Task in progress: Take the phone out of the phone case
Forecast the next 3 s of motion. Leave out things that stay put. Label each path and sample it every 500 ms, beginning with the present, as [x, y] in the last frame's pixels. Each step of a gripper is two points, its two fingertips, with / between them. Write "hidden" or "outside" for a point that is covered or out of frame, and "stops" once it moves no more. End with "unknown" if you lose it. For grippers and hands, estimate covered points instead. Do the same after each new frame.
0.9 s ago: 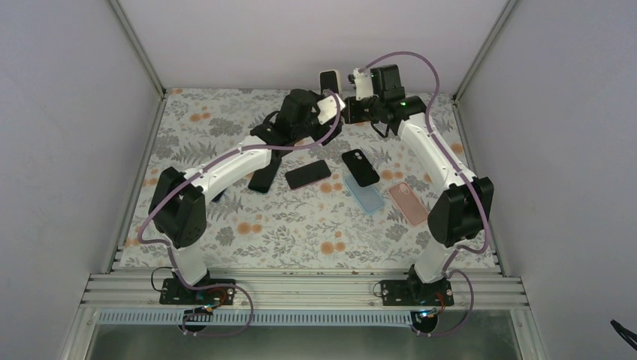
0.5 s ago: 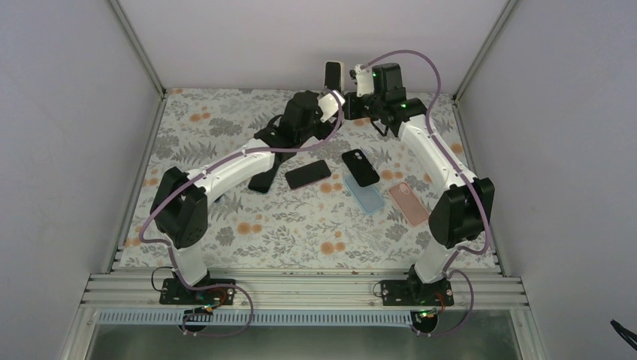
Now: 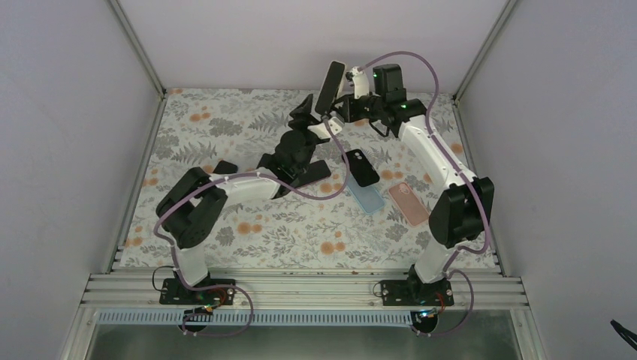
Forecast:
black phone: [330, 88] [333, 90] [331, 104] [300, 177] [299, 211] [301, 222] [301, 222]
beige phone case: [331, 88] [337, 90] [356, 112] [342, 173] [342, 196] stops
robot's left gripper: [310, 94]/[327, 108] [323, 104]/[324, 105] [321, 117]/[322, 118] [288, 172]/[289, 173] [285, 213]/[285, 217] [243, 138]/[257, 170] [144, 136]/[179, 143]
robot's right gripper: [331, 108]/[333, 108] [331, 111]/[332, 110] [358, 126]/[360, 125] [367, 186]/[368, 185] [355, 204]/[360, 200] [408, 156]/[439, 143] [430, 145]/[464, 144]

